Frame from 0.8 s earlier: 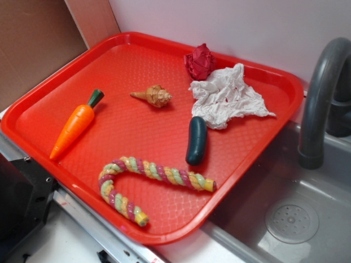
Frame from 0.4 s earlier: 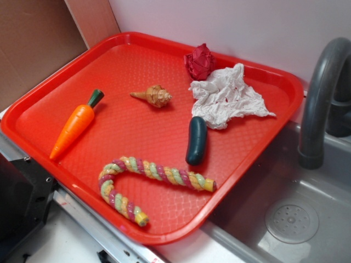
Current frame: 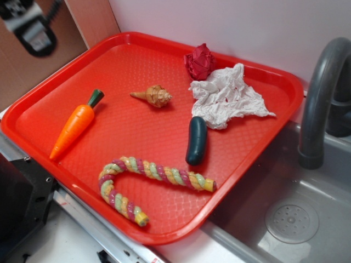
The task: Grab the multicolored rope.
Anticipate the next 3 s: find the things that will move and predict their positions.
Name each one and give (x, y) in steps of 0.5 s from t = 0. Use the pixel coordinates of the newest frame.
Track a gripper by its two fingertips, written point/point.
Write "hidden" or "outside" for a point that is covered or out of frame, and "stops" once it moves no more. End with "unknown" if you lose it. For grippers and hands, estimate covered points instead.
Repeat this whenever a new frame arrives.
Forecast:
multicolored rope: (144, 175) (144, 175) (144, 175) (143, 175) (141, 171) (124, 136) (89, 85)
dark green toy cucumber: (196, 140) (196, 140) (196, 140) (196, 140) (197, 139) (188, 131) (182, 125)
robot's right gripper: (41, 16)/(55, 43) (127, 88)/(125, 131) (157, 134)/(149, 178) (165, 158)/(153, 200) (159, 166)/(153, 190) (146, 137)/(146, 155) (95, 41)/(107, 52)

